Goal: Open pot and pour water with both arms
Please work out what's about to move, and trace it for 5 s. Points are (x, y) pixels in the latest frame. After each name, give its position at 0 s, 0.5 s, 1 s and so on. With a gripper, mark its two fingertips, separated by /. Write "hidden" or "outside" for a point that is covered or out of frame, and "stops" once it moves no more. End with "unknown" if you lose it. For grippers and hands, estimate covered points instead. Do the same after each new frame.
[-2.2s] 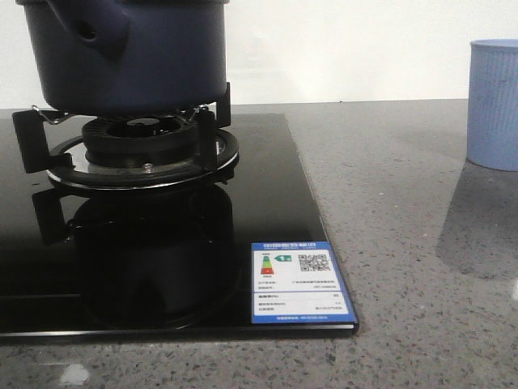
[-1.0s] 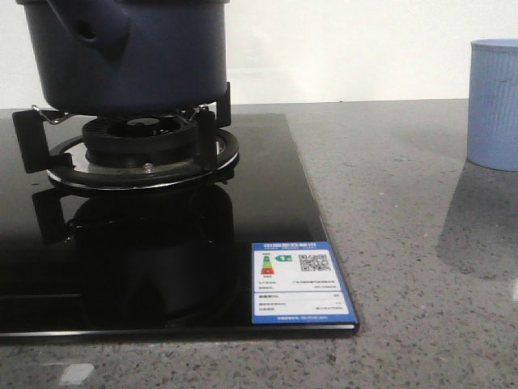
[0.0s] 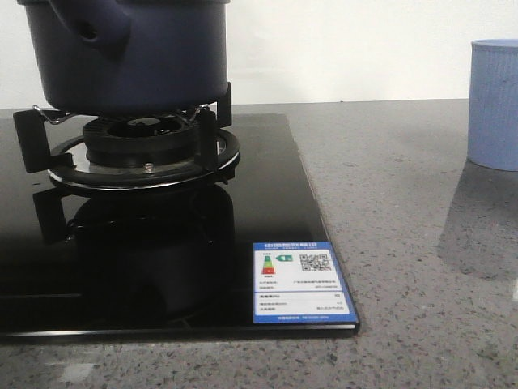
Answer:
light blue ribbed cup: (505, 105) (506, 104) (507, 104) (495, 102) (493, 102) (420, 67) (348, 31) (290, 3) hidden hidden hidden
black right gripper: outside outside (471, 113)/(515, 97) (454, 116)/(495, 101) (452, 116)/(490, 102) outside outside outside outside outside outside

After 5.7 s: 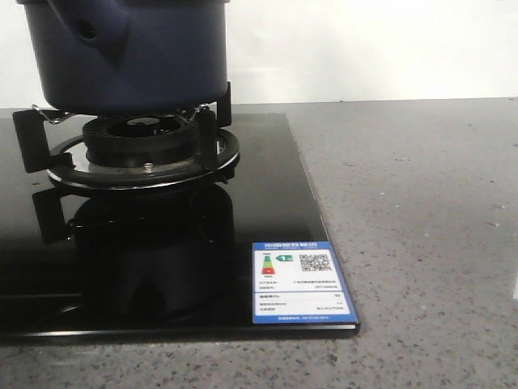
light blue ribbed cup: hidden hidden hidden hidden (496, 44) (469, 80) (468, 87) (467, 92) stops
black right gripper: outside outside outside outside (465, 43)/(496, 41) (436, 96)/(468, 86) (434, 101)/(466, 91) (431, 105)/(465, 94) (429, 113)/(473, 97) (443, 118)/(492, 99) outside

